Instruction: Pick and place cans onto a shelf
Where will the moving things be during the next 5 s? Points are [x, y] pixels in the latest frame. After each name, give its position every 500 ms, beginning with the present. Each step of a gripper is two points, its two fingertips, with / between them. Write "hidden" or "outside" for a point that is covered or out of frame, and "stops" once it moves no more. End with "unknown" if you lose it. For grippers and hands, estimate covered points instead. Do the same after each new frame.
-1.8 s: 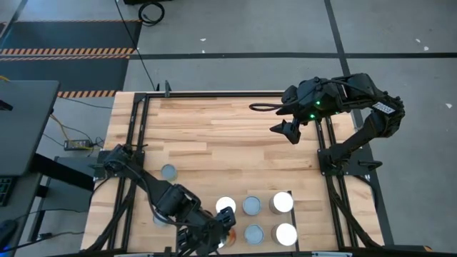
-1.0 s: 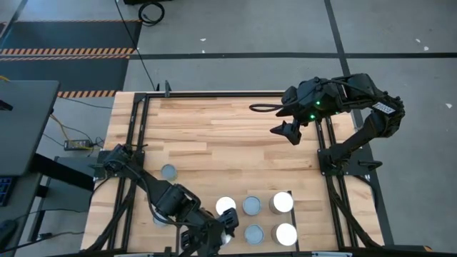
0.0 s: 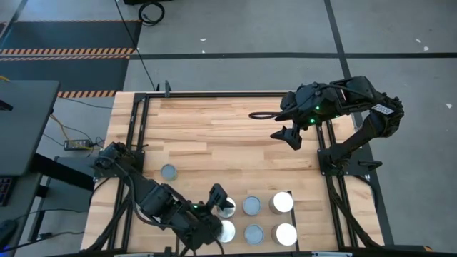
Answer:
grey-topped can with green label: [169, 173] [169, 173] [169, 173] [169, 173] [169, 173] [169, 173] [169, 173] [169, 172] [179, 171] [192, 178] [196, 201]
robot's left gripper: [233, 205]/[222, 224] [240, 215]/[228, 231] [238, 216]/[226, 233] [189, 153]/[188, 177] [162, 161]/[167, 177] [163, 168]/[167, 183] [168, 162]/[171, 178] [174, 164]/[177, 179] [179, 166]/[181, 178] [194, 169]/[196, 184] [197, 200]/[196, 218]
robot's right gripper: [270, 137]/[275, 121] [270, 137]/[275, 121] [270, 137]/[275, 121] [268, 136]/[271, 118] [265, 128]/[266, 108] [266, 116]/[270, 96] [265, 108]/[271, 91] [265, 108]/[271, 91] [270, 111]/[275, 93] [276, 112]/[279, 93] [277, 128]/[282, 110]

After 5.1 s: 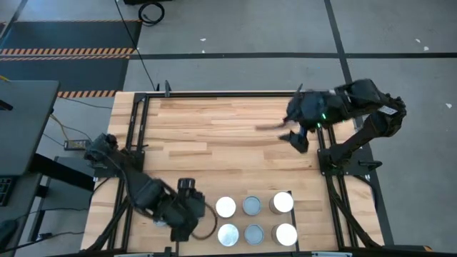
grey-topped can with red label: [161, 218] [161, 218] [161, 218] hidden hidden [161, 218] [159, 221] [156, 226] [152, 232] [164, 237] [185, 241]
robot's left gripper: [198, 203]/[196, 221] [202, 202]/[199, 222] [202, 199]/[200, 221] [169, 211]/[169, 234] [152, 221]/[154, 241] [153, 211]/[153, 230] [165, 210]/[165, 229] [168, 212]/[168, 230] [158, 222]/[158, 238] [163, 226]/[161, 246] [192, 237]/outside
robot's right gripper: [278, 136]/[283, 119] [283, 174]/[286, 154] [282, 181]/[284, 160] [282, 181]/[284, 160] [281, 181]/[283, 160] [280, 181]/[283, 161] [279, 180]/[282, 160] [278, 180]/[281, 160] [280, 182]/[282, 161] [275, 173]/[279, 154] [276, 174]/[280, 155]

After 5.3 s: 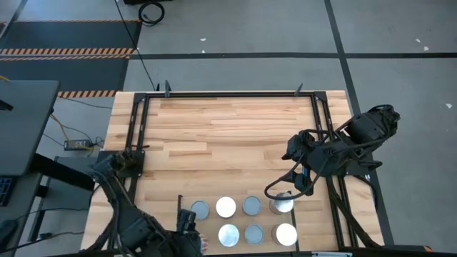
robot's left gripper: [198, 236]/[193, 255] [201, 228]/[197, 247] [202, 227]/[198, 246] [201, 227]/[196, 249] [201, 202]/[202, 223] [218, 182]/[218, 183] [188, 135]/[188, 135] [166, 120]/[167, 121] [165, 130]/[165, 131] [170, 133]/[170, 134] [176, 149]/[176, 150]
robot's right gripper: [279, 178]/[282, 159] [289, 194]/[290, 174] [293, 201]/[292, 180] [293, 201]/[292, 180] [277, 201]/[273, 177] [258, 198]/[255, 185] [268, 151]/[268, 151] [286, 130]/[286, 129] [290, 135]/[290, 133] [284, 138]/[283, 136] [285, 144]/[284, 143]

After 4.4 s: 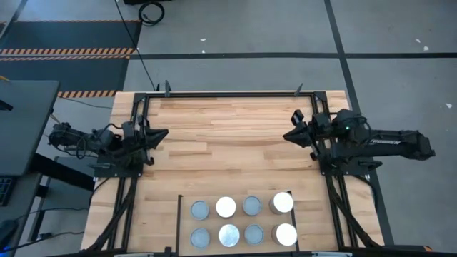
robot's left gripper: [168, 131]/[169, 132] [175, 151]/[174, 152] [168, 142]/[168, 143] [173, 144]/[173, 145] [178, 148]/[178, 149] [178, 150]/[178, 151] [178, 155]/[178, 156] stops
robot's right gripper: [284, 137]/[283, 135] [284, 142]/[283, 141] [291, 139]/[291, 137] [299, 146]/[298, 145] [295, 149]/[294, 148] [291, 145]/[291, 144] [284, 149]/[284, 147] stops

